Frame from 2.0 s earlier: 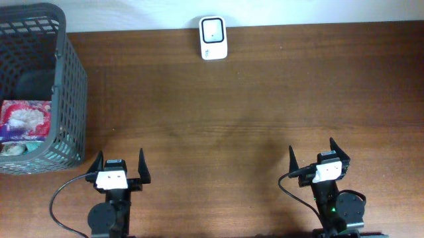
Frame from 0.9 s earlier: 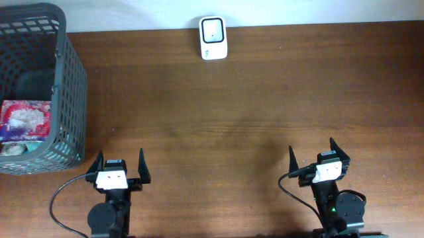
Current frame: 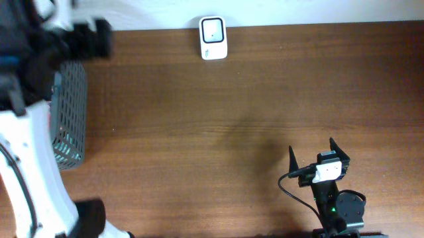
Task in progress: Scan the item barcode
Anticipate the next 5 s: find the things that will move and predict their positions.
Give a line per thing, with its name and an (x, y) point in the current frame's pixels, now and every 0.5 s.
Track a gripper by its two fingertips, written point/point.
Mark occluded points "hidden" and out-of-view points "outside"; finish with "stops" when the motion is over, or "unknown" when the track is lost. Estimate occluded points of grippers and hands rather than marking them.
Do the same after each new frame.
red and purple package: (25, 122) (25, 122) (26, 122) (50, 83) (87, 19) (203, 93) (250, 123) stops
mint green pouch: hidden hidden hidden hidden hidden (34, 147) (34, 147) (34, 147) hidden hidden (33, 79)
robot's left gripper: (59, 29)/(106, 26) outside/(31, 102) (31, 108)/(63, 109) (42, 128)/(42, 128) (92, 8)/(92, 8) (237, 105)/(245, 105) (57, 47)/(98, 31) (22, 134)/(43, 106) (48, 158)/(56, 144) (60, 151)/(65, 141) outside

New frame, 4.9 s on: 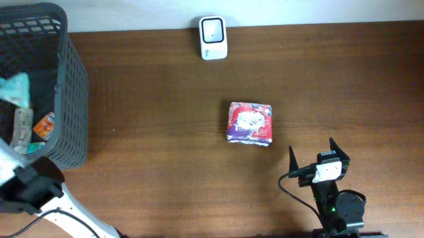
red and purple package: (250, 123) (250, 123) (250, 123) (267, 126) (271, 126) (277, 125) stops
mint green pouch: (13, 90) (114, 36) (216, 117) (236, 126) (241, 124) stops
robot's left gripper: outside (102, 26)/(103, 26) (213, 111)/(214, 111) (227, 119)/(228, 119) (234, 123)/(235, 123) (242, 113)/(243, 113) (231, 109)/(245, 110) (27, 78)/(51, 54) (8, 129)/(25, 112) (40, 135)/(64, 125) (26, 90)/(29, 88)

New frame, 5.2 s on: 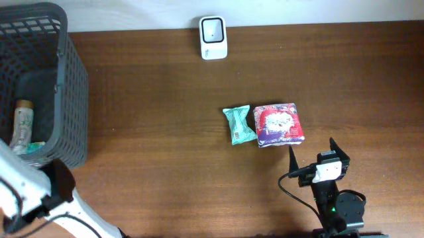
small orange tissue pack: hidden (208, 67) hidden (175, 123) (202, 123) (222, 127) (224, 128) stops
robot's left gripper: outside (197, 86)/(199, 86) (201, 120)/(217, 124) (155, 116)/(179, 124) (197, 132)/(201, 132) (212, 102)/(228, 101) (231, 128)/(231, 128) (125, 43)/(162, 41) outside/(15, 90) (21, 147)/(38, 129) (36, 160)/(46, 149)

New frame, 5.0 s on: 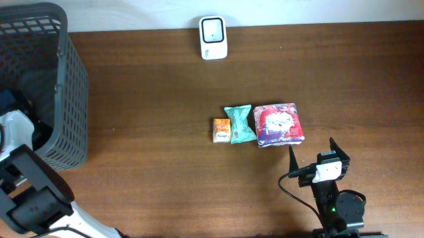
small teal tissue pack: hidden hidden (189, 114) (200, 127) stops
white tube with gold cap: hidden hidden (21, 130) (21, 130) (21, 130) (21, 130) (21, 130) (25, 93) (42, 81) (68, 91) (102, 102)
gray plastic basket: (38, 90) (38, 90) (38, 90) (38, 90) (38, 90) (38, 90) (38, 90) (38, 89) (40, 92) (44, 96) (47, 100)
robot's left gripper: (35, 160)/(46, 148) (2, 78)/(2, 78) (195, 103)/(195, 103) (200, 124)/(218, 117) outside/(27, 33) (0, 115)/(22, 107) (12, 126)/(26, 122) (20, 109)/(21, 109) (66, 55)/(66, 55) (143, 67)/(143, 67) (86, 73)/(86, 73)

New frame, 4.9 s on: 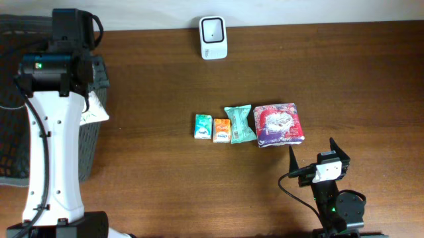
white tube with gold cap: (91, 100) (170, 111) (182, 120) stops
robot's left gripper: (80, 78)/(80, 78) (169, 102)/(169, 102) (160, 111)/(189, 109) (100, 73)/(100, 73) (81, 69)/(105, 63) (121, 134)/(158, 133) (134, 137)/(169, 139) stops
robot's right gripper: (291, 147)/(327, 140) (291, 147)/(327, 140) (291, 147)/(327, 140) (291, 147)/(327, 140) (291, 147)/(327, 140) (257, 183)/(279, 152) (286, 132)/(322, 101) (258, 129)/(290, 123) (250, 118)/(266, 115) (253, 125)/(267, 122) (258, 117)/(258, 117)

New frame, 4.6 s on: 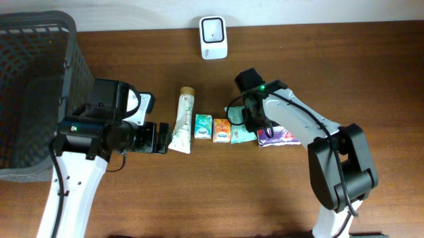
red and purple package: (278, 125) (275, 122) (278, 121) (304, 130) (297, 132) (276, 132) (265, 81) (219, 65) (258, 88) (304, 118) (277, 115)
robot's right gripper: (253, 125)/(267, 122) (255, 109)/(255, 109) (291, 114)/(296, 120) (320, 106)/(346, 118) (262, 109)/(279, 118) (276, 114)/(295, 115) (273, 80)/(273, 80) (226, 61)/(226, 61) (306, 84)/(307, 84) (281, 108)/(307, 108) (295, 97)/(321, 104)

